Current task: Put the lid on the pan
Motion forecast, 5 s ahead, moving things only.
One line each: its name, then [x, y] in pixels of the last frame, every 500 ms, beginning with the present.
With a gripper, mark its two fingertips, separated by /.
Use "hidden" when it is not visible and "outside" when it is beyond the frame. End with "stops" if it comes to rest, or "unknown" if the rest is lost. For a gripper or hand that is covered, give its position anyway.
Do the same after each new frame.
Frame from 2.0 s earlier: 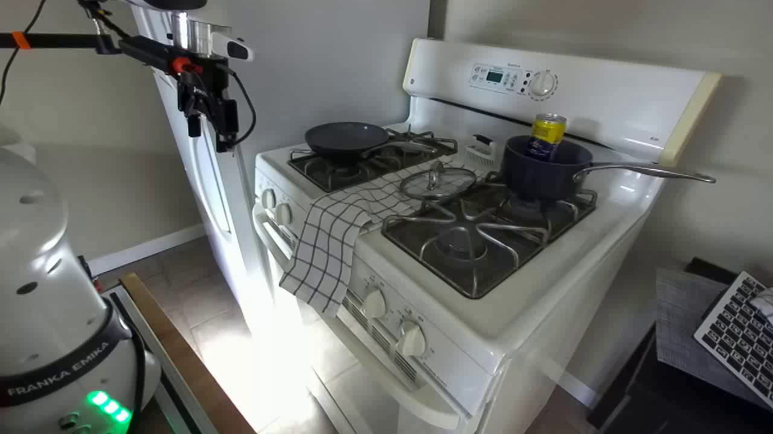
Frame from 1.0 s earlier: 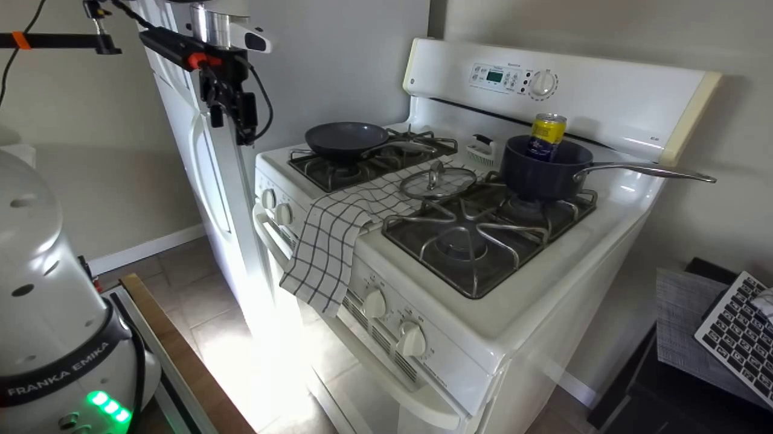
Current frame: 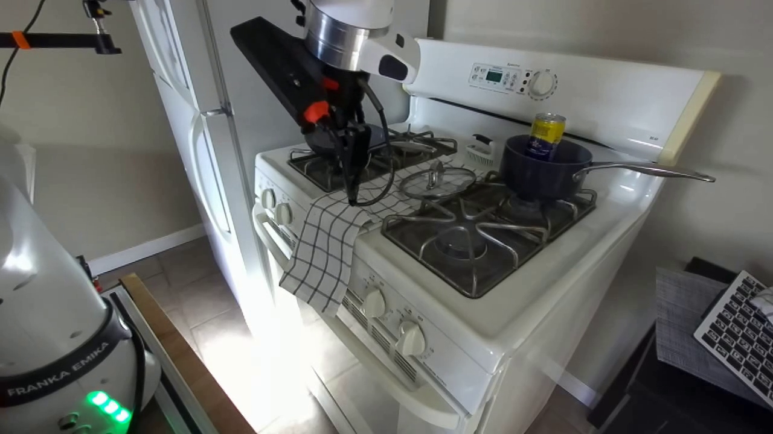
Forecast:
robot gripper: [339, 163]/[353, 203] [358, 166]/[369, 206] [379, 159]/[394, 199] [406, 136]/[432, 174] [432, 113]/[471, 149] [428, 107]/[464, 144] [424, 104]/[449, 142] [431, 114]/[451, 150] [429, 125]/[452, 158] [428, 137]/[453, 166] [427, 141]/[448, 169]

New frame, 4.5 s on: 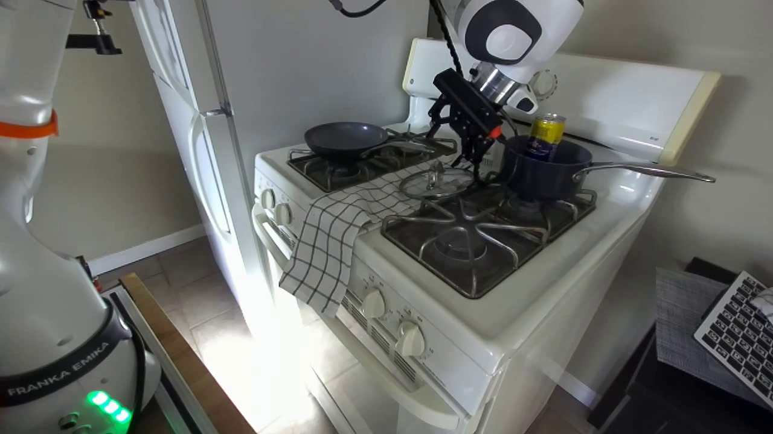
glass lid: [437, 182] [437, 182] [437, 182] [434, 182] [434, 181] [448, 175] [455, 166] [465, 149] [465, 126] [442, 104] [404, 91]
robot gripper: [428, 137]/[453, 166] [427, 141]/[448, 169] [427, 145]/[442, 172] [428, 160]/[432, 168] [428, 161]/[432, 168] [442, 155]/[446, 161] [447, 147]/[452, 152] [454, 132]/[459, 137] [454, 109]/[460, 113] [432, 86]/[437, 90] [396, 71]/[400, 75]

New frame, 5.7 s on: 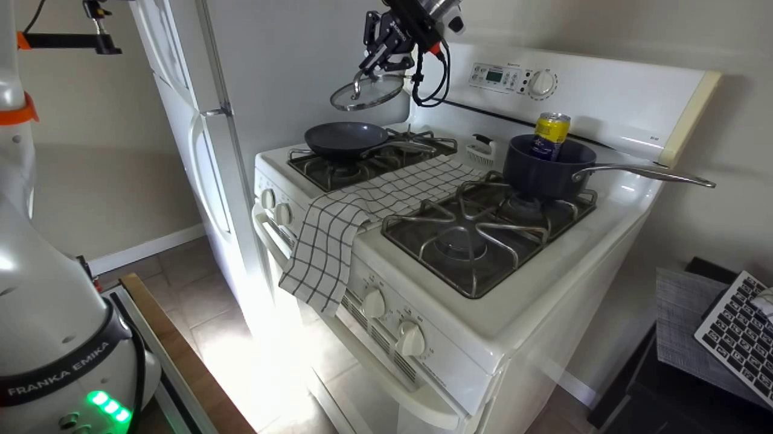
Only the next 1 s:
glass lid: [367, 92] [349, 137] [349, 137]

